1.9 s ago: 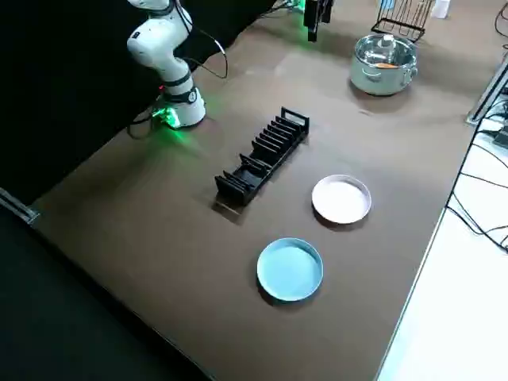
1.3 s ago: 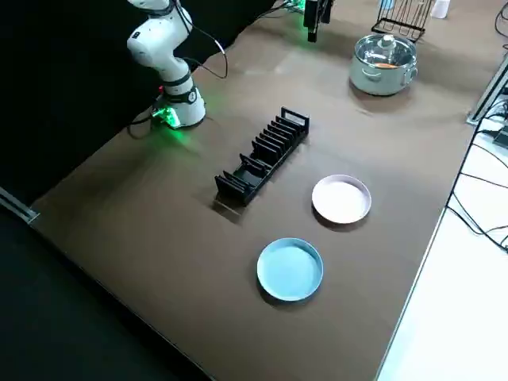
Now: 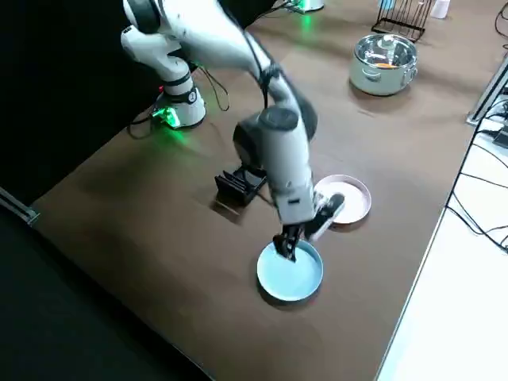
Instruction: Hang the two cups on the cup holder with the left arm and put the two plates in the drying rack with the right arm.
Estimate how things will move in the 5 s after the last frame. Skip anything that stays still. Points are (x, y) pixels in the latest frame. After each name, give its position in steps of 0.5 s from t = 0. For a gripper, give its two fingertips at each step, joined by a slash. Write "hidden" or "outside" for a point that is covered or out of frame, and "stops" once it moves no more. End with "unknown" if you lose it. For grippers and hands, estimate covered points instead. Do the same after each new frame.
light blue plate: (290, 269) (290, 269) (290, 269) (290, 267) (294, 243) (299, 218) (292, 186) (270, 147) (254, 161) (249, 165) (248, 165)
robot's left gripper: outside outside outside (383, 1)/outside (383, 1)/outside outside outside outside outside outside outside
robot's right gripper: (294, 263)/(311, 243) (271, 293)/(283, 282) (261, 297)/(273, 287) (260, 294)/(268, 288) (268, 288)/(268, 287) (282, 245)/(283, 244) (275, 192)/(276, 192) (261, 158)/(262, 157) (251, 171)/(251, 170) (250, 170)/(250, 169) (246, 170)/(246, 170)

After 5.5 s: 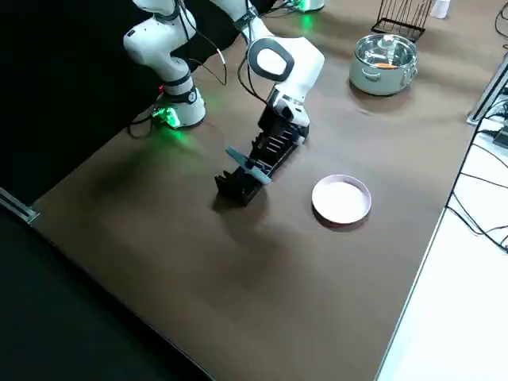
pale pink plate: (341, 199) (341, 199) (341, 199) (341, 199) (341, 199) (343, 193) (345, 183) (348, 173) (315, 165) (280, 158) (269, 153)
pale pink cup: (440, 6) (440, 6) (440, 6) (440, 6) (440, 6) (443, 5) (448, 3) (453, 1) hidden hidden hidden
robot's left gripper: outside outside outside outside (444, 6)/outside (431, 14)/(436, 6) (432, 14)/(435, 8) (443, 9)/(445, 3) outside outside outside
robot's right gripper: (250, 167)/(250, 166) (249, 169)/(252, 163) (273, 169)/(280, 160) (320, 188)/(331, 175) (318, 217)/(331, 205) (324, 218)/(332, 212) (330, 215)/(331, 214) (333, 190)/(334, 189) (291, 166)/(292, 166) (268, 165)/(269, 164) (271, 151)/(271, 151)

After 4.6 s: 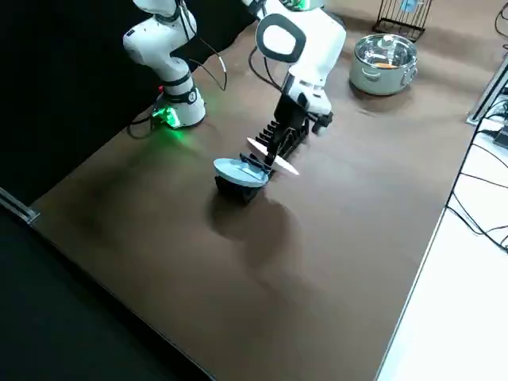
pale pink plate: (273, 156) (268, 152) (263, 147) (259, 144) (258, 148) (256, 152) stops
robot's left gripper: outside outside outside outside outside (421, 0)/outside outside outside outside outside outside
robot's right gripper: (270, 161)/(270, 161) (269, 149)/(269, 149) (262, 144)/(262, 144) (269, 141)/(269, 141) (270, 144)/(270, 144) (271, 146)/(270, 144) (282, 143)/(280, 140) (300, 120)/(304, 113) (315, 78)/(324, 66) (310, 44)/(324, 27) (303, 33)/(318, 15)

